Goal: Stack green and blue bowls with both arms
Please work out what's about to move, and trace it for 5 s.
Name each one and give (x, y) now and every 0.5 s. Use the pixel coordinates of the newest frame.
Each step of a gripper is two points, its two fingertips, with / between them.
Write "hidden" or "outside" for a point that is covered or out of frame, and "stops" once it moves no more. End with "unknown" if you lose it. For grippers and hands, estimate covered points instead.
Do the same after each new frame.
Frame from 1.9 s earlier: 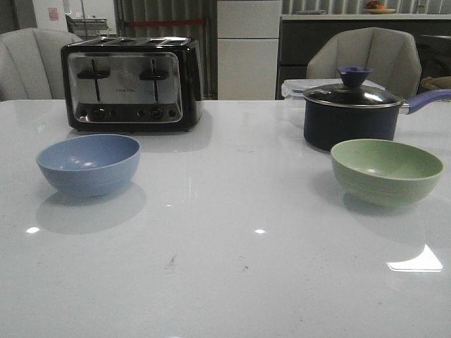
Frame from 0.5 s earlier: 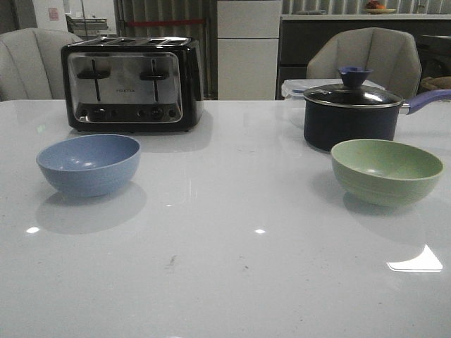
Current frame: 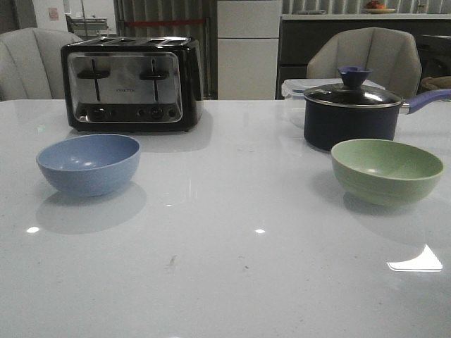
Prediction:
green bowl: (387, 173) (387, 173) (387, 173) (388, 173) (388, 173) (384, 163) (301, 167) (242, 197) (235, 212) stops
robot's right gripper: outside outside outside outside (422, 178)/outside (430, 176)/(446, 178) (332, 143)/(345, 143) (271, 195)/(283, 193) (258, 168)/(285, 164) (310, 59)/(342, 57) (449, 130)/outside

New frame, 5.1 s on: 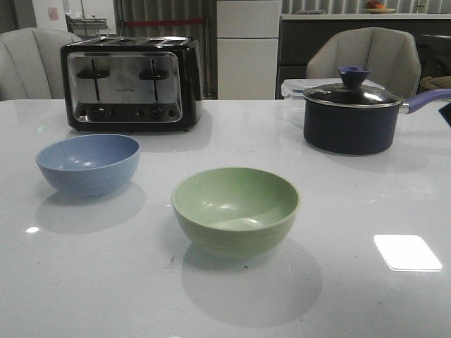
blue bowl: (88, 165) (88, 165) (88, 165) (88, 163) (89, 157) (129, 115) (212, 126) (237, 177) (235, 191) stops
robot's left gripper: outside outside (12, 142)/(57, 145) (48, 169)/(76, 172) (57, 156)/(66, 157) (73, 88)/(81, 87) (184, 116)/(192, 117) (203, 168)/(211, 170) (193, 174)/(220, 182) (153, 59)/(185, 62) outside/(8, 82)

